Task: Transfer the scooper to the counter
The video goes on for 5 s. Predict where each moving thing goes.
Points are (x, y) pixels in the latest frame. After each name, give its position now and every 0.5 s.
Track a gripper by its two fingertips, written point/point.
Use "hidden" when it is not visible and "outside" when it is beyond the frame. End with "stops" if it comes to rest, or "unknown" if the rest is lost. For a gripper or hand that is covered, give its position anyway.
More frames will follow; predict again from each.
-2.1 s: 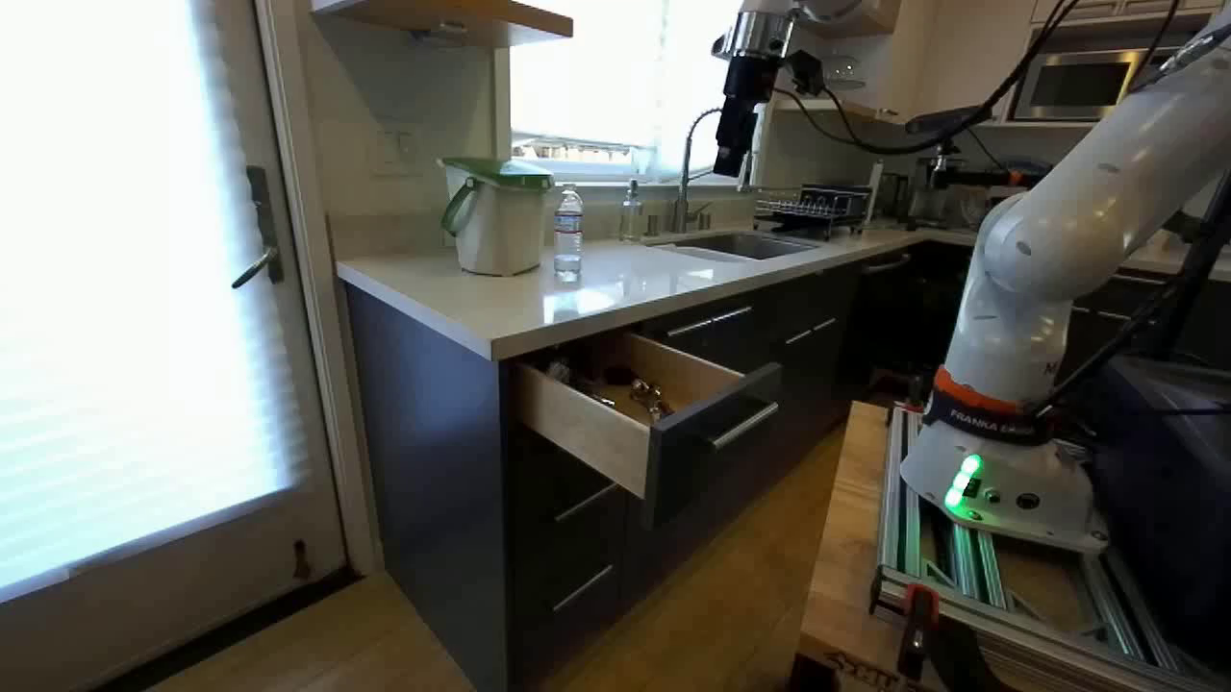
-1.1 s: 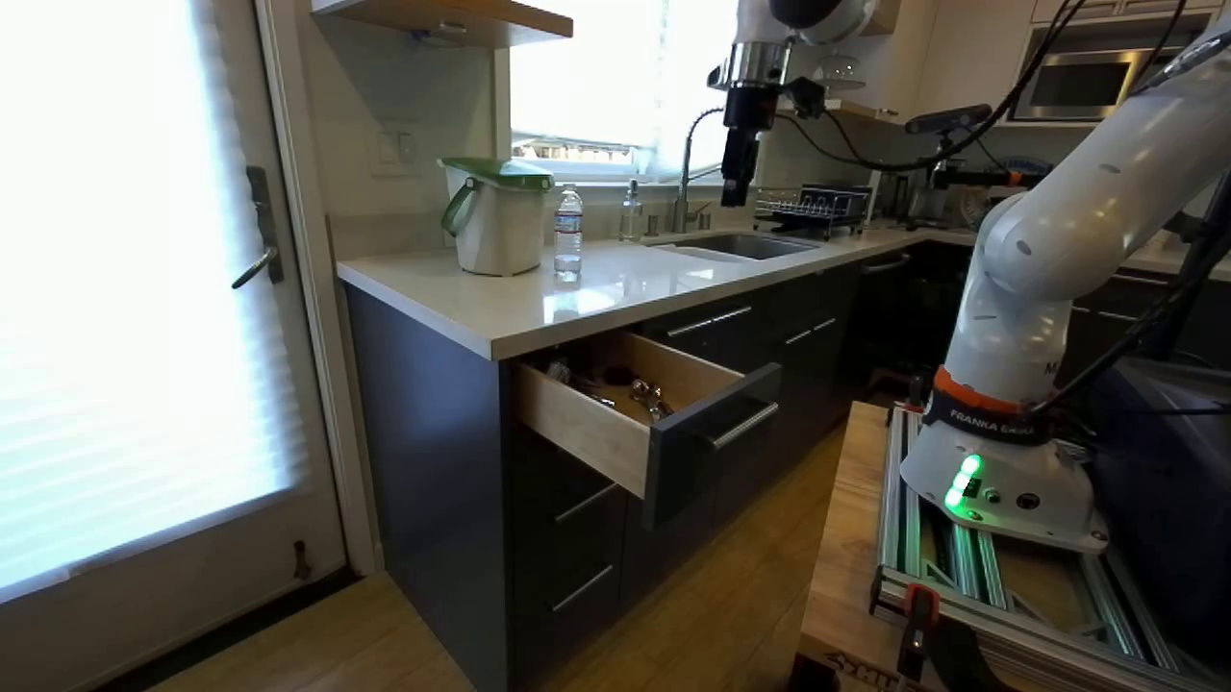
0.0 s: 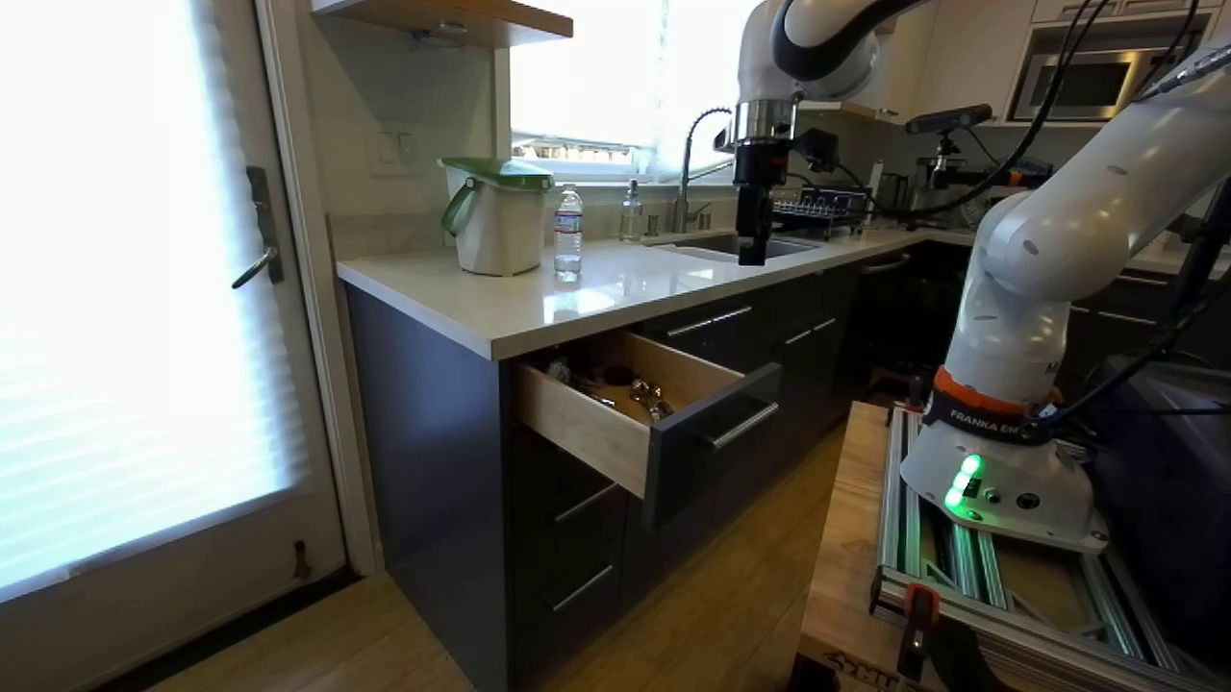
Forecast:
gripper: (756, 266)/(747, 266) (756, 266)/(747, 266) (714, 286)/(704, 291) (685, 337)/(664, 343) (640, 362)/(613, 361) (615, 364)/(588, 361) (614, 359)/(586, 354) (612, 357)/(584, 354) (606, 368)/(584, 366) (602, 379)/(586, 378) (595, 382)/(580, 380)

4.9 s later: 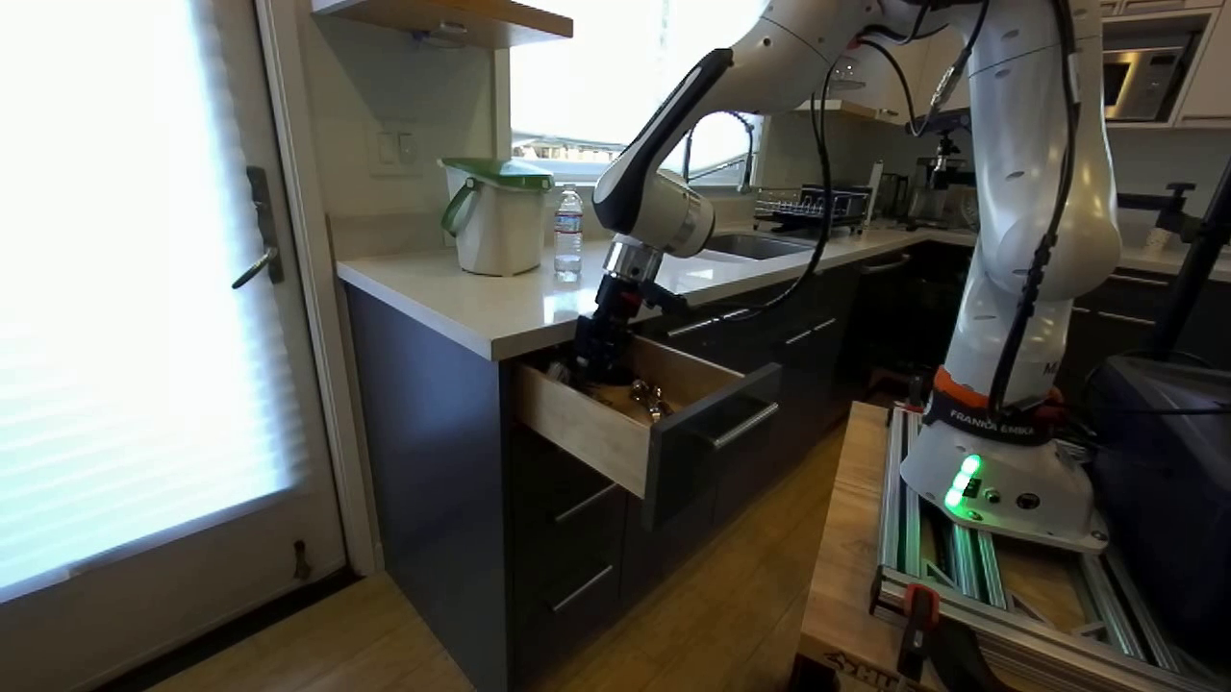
metal scooper: (567, 375) (567, 375) (566, 374) (564, 372) (565, 368) (575, 364) (592, 361) (612, 358) (628, 350) (643, 341) (633, 318)
gripper: (596, 382)/(581, 380) (587, 382)/(575, 380) (582, 381)/(576, 380) (580, 374)/(574, 373) (581, 369)/(575, 368) (590, 365)/(585, 365) (605, 360)/(600, 361) (629, 358)/(624, 361) (647, 346)/(644, 350) (665, 341)/(662, 345) (666, 314)/(663, 318)

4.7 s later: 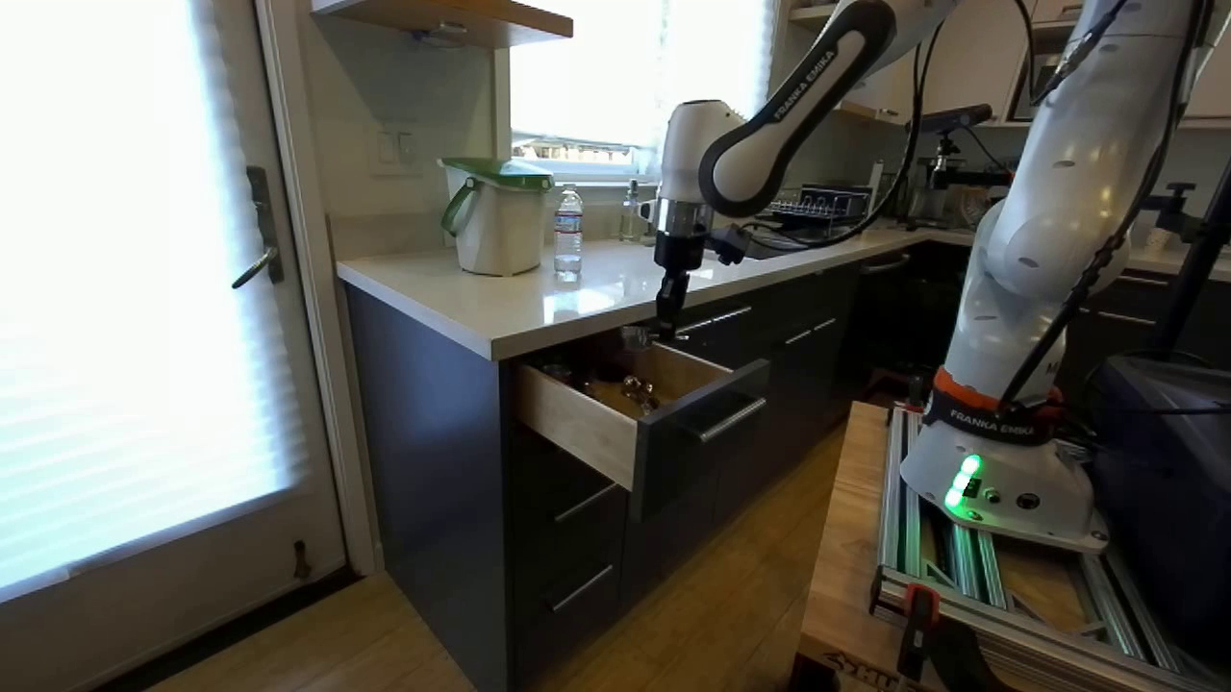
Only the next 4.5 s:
metal scooper: (648, 338) (625, 309) (601, 279) (571, 273) (542, 274) (520, 283) (505, 290) stops
gripper: (668, 335)/(665, 339) (659, 302)/(655, 306) (626, 278)/(621, 281) (583, 269)/(576, 273) (554, 286)/(547, 290) (524, 305)/(516, 310) (516, 300)/(487, 317) (517, 294)/(476, 318) (557, 234)/(519, 254) (586, 235)/(551, 256)

